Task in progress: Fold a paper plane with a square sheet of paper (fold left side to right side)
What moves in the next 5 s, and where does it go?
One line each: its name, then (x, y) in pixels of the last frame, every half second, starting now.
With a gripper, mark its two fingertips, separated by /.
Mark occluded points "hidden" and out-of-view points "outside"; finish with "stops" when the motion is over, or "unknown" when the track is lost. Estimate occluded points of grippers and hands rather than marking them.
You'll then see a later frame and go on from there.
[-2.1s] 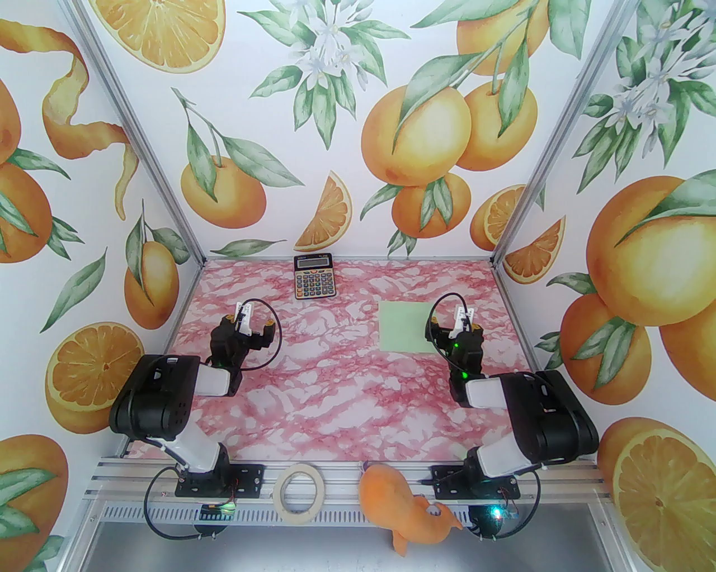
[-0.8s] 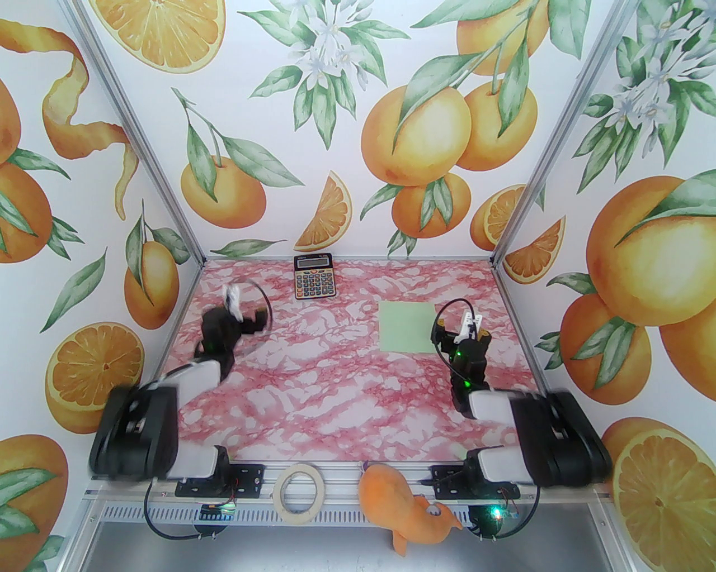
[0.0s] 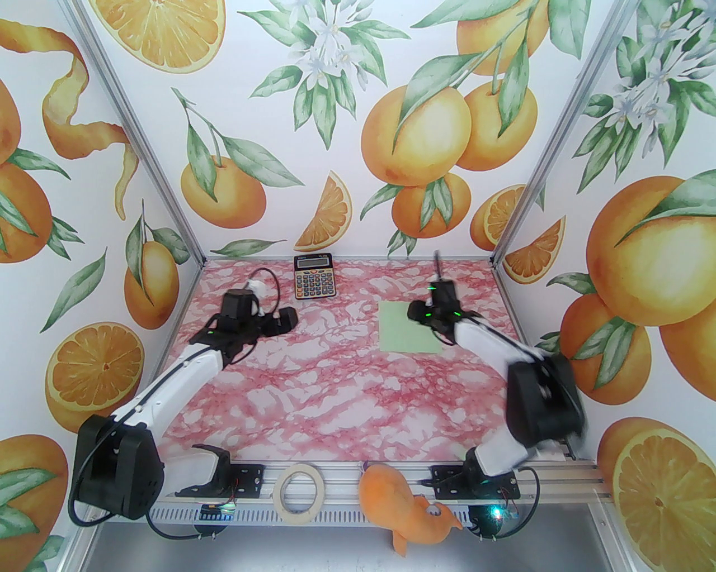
light green square paper: (409, 327) (408, 327) (354, 345) (335, 356) (332, 357) (324, 360) (326, 356) (325, 357) (323, 357) (323, 359) (329, 357)
left gripper: (290, 316)/(293, 322) (305, 328)/(308, 334) (302, 334)/(304, 340) (301, 350)/(303, 355) (309, 361)/(311, 365) (314, 359)/(315, 363) (320, 353)/(321, 358) (321, 347)/(322, 352) (322, 342)/(322, 346) (319, 347)/(319, 352) (326, 349)/(326, 352)
right gripper: (413, 316)/(414, 311) (395, 332)/(396, 327) (339, 353)/(339, 349) (341, 345)/(341, 341) (356, 353)/(356, 348) (349, 361)/(349, 357) stops

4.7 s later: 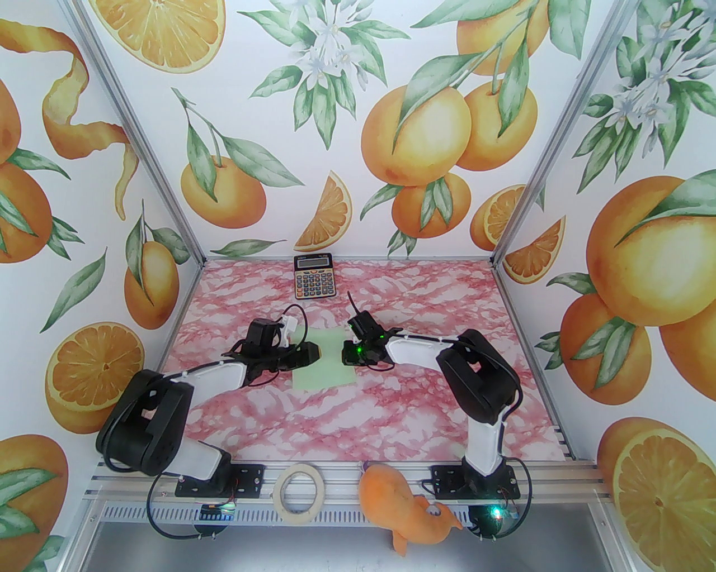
light green square paper: (323, 359) (332, 356) (338, 356) (344, 355) stops
left gripper: (317, 352)/(318, 356) (332, 346)/(332, 350) (335, 345)/(335, 348) (337, 344)/(337, 347) (340, 342)/(340, 345) (343, 340)/(343, 343) (344, 341)/(344, 345) (345, 343)/(345, 347) (346, 344)/(346, 347) (346, 345)/(346, 348) (340, 340)/(340, 343)
right gripper: (347, 362)/(347, 357) (347, 362)/(347, 357) (349, 358)/(349, 354) (352, 353)/(352, 350) (355, 350)/(355, 347) (357, 347)/(357, 344) (356, 344)/(356, 341) (354, 342)/(354, 338) (355, 341)/(355, 337) (356, 342)/(356, 339) (359, 351)/(359, 347)

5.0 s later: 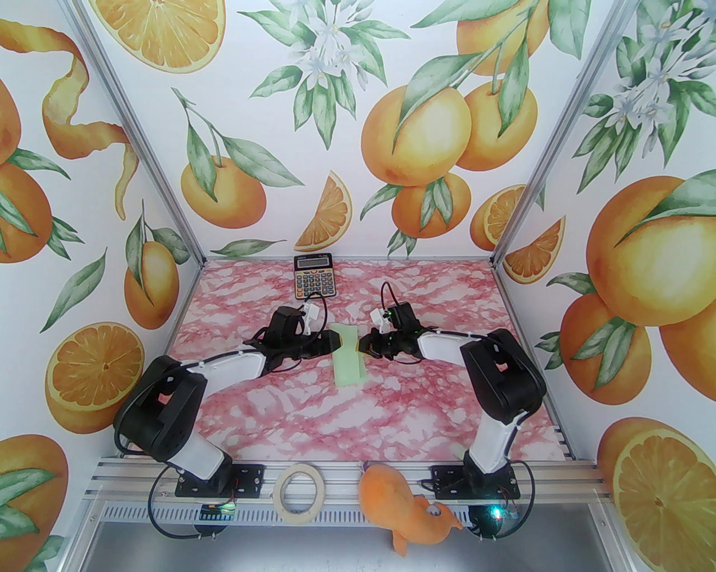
left gripper: (340, 340)/(340, 343) (347, 354)/(347, 357) (348, 354)/(348, 357) (349, 353)/(349, 357) (350, 353)/(350, 357) (351, 354)/(351, 358) (346, 355)/(346, 359) (338, 355)/(338, 359) (342, 355)/(342, 359) stops

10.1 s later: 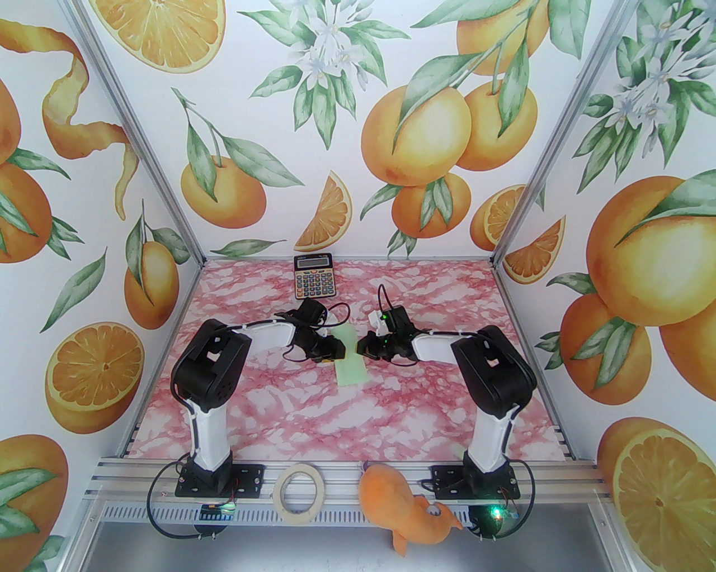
left gripper: (340, 355)/(340, 359) (341, 355)/(341, 358) (340, 355)/(340, 358) (338, 356)/(338, 360) (336, 357)/(336, 360) (335, 353)/(335, 356) (334, 349)/(334, 352) (333, 349)/(333, 353) (334, 341)/(334, 345) stops

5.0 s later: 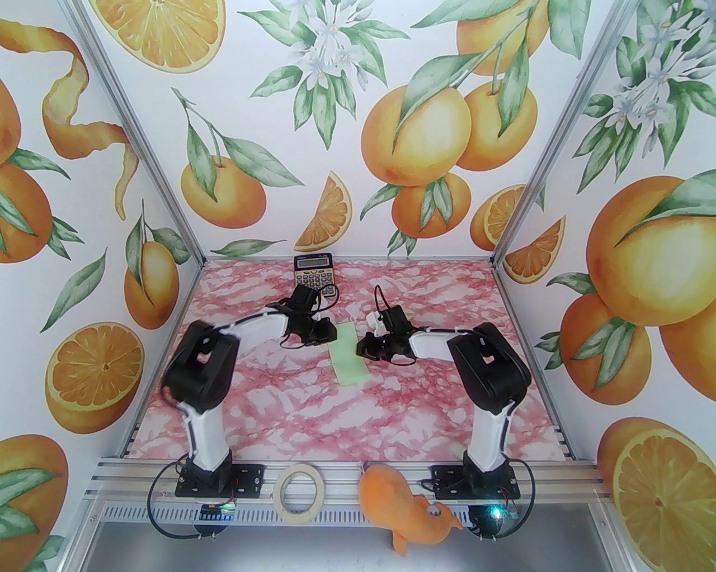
left gripper: (332, 337)/(332, 341) (339, 370)/(339, 373) (338, 373)/(338, 376) (336, 349)/(336, 352) (335, 339)/(335, 343) (332, 345)/(332, 349) stops
right gripper: (358, 355)/(358, 352) (358, 355)/(358, 352) (358, 355)/(358, 352) (358, 355)/(358, 352) (358, 355)/(358, 352) (358, 355)/(358, 352) (348, 358)/(348, 355) (333, 363)/(333, 360) (333, 369)/(333, 365) (335, 381)/(335, 378) (340, 396)/(340, 392)

